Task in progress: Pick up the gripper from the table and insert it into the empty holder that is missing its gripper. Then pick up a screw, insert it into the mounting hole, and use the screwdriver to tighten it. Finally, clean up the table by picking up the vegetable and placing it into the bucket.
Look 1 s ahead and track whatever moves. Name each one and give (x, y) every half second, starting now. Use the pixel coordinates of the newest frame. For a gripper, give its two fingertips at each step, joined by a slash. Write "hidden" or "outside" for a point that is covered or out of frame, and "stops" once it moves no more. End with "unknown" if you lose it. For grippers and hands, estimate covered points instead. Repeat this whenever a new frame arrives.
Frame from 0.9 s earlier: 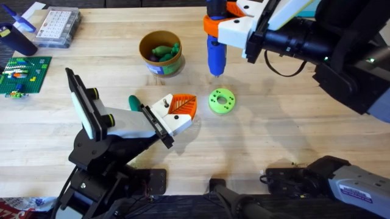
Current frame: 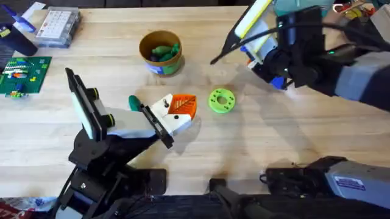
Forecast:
blue electric screwdriver: (262, 68) (272, 84) (272, 77)
right gripper: (250, 66)/(261, 58) (263, 87)/(267, 77) (260, 83)/(268, 63)

